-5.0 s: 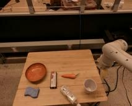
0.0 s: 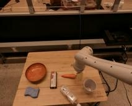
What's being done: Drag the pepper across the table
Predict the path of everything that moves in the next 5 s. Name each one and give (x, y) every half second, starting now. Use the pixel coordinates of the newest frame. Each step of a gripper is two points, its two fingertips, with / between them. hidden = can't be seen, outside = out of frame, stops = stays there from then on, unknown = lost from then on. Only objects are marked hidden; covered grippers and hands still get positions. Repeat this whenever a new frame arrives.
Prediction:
robot's right gripper: (78, 79)/(71, 66) (78, 80)/(71, 67) (77, 80)/(70, 68) (77, 80)/(70, 69) (77, 81)/(70, 69) (76, 81)/(70, 69) (76, 81)/(70, 69) (76, 80)/(69, 69) (75, 79)/(70, 71) (74, 77)/(70, 72) (73, 76)/(72, 74)

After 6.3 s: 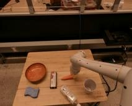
robot's right gripper: (75, 79)/(69, 71) (76, 81)/(68, 70) (75, 80)/(68, 69) (75, 81)/(69, 71) (71, 78)/(70, 75) (71, 77)/(71, 76) (72, 77)/(72, 76) (73, 77)/(73, 76) stops

